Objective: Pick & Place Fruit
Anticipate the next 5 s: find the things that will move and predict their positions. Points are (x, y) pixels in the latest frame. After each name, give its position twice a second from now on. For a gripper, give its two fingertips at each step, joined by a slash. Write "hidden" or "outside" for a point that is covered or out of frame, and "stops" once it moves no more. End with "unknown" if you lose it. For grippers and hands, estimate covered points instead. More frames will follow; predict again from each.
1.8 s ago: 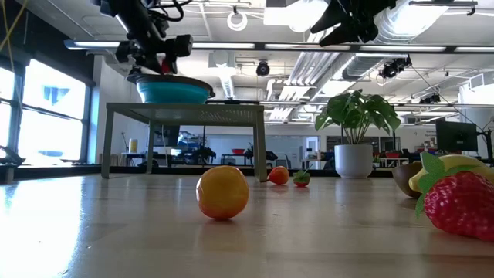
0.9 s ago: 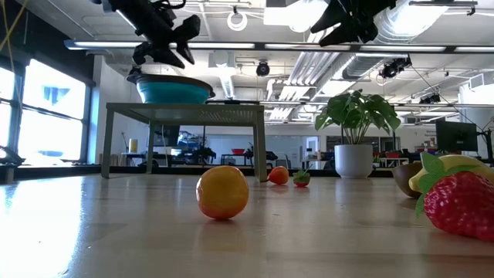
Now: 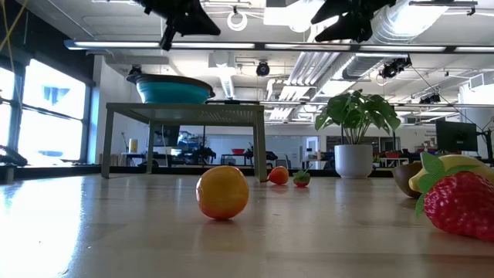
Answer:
robot's left gripper: (220, 33)/(220, 33) (225, 10)/(225, 10) outside outside outside outside outside outside outside stops
robot's right gripper: (312, 23)/(317, 39) (311, 16)/(315, 33) (310, 15)/(314, 33) (312, 12)/(313, 30) (314, 3)/(315, 23) outside/(326, 17) (334, 13)/(343, 40) (373, 43)/(380, 73) (441, 86)/(445, 111) (444, 139)/(450, 149) (441, 174)/(447, 174)

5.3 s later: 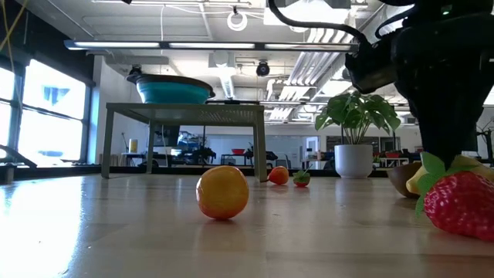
yellow lemon: (450, 180) (451, 180) (448, 180) (416, 153) (365, 119) (303, 54) (269, 5) hidden hidden hidden hidden
robot's left gripper: outside outside outside outside (191, 2)/outside (204, 10)/outside outside outside outside outside outside
robot's right gripper: (430, 173)/(437, 174) (445, 196)/(450, 193) (443, 195)/(446, 193) (432, 179)/(432, 187) (358, 120)/(363, 139) (283, 55)/(287, 90) outside outside outside outside outside

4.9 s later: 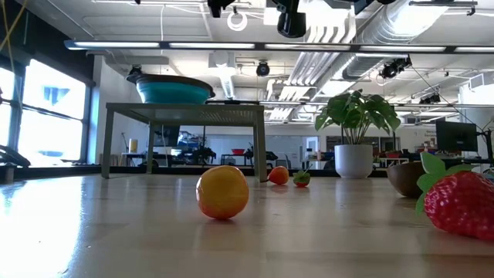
robot's left gripper: outside outside outside outside outside outside outside outside outside (209, 1)/outside (198, 31)/(209, 25)
robot's right gripper: outside outside outside outside outside outside outside outside outside outside/(268, 1) outside/(273, 11)

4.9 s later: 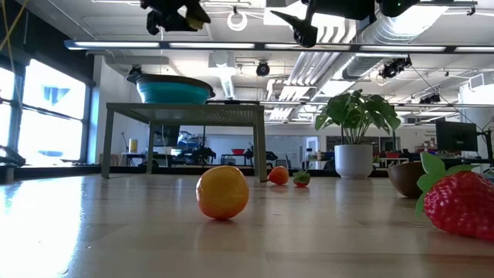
yellow lemon: (194, 19) (181, 48) (166, 70) (161, 77) hidden hidden hidden hidden hidden hidden hidden
robot's left gripper: (200, 27)/(211, 20) (186, 55)/(196, 49) (166, 81)/(178, 75) (159, 89)/(173, 83) (168, 78)/(184, 70) (195, 49)/(202, 37) (198, 44)/(204, 32) (208, 36)/(214, 23) (221, 15)/outside (214, 3)/outside outside
robot's right gripper: outside/(272, 9) outside/(277, 28) (279, 3)/(281, 33) (279, 4)/(281, 34) (278, 5)/(281, 34) outside/(278, 27) outside/(278, 25) outside/(276, 21) outside/(270, 18) (286, 46)/(300, 81) (277, 97)/(305, 127)

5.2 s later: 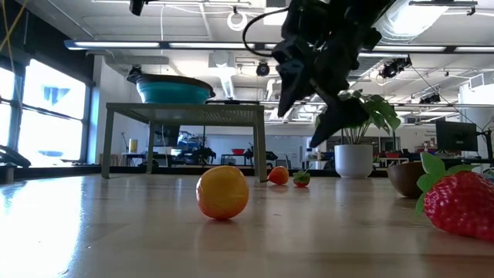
small strawberry with green leaves: (301, 179) (301, 179) (299, 179) (297, 179) (296, 178) (275, 120) (259, 43) hidden hidden hidden hidden
robot's right gripper: (279, 115)/(310, 143) (290, 149)/(317, 165) (296, 164)/(317, 174) (296, 165)/(310, 172) (305, 169)/(306, 170) (299, 147)/(299, 147) (271, 38)/(271, 38) outside outside outside outside

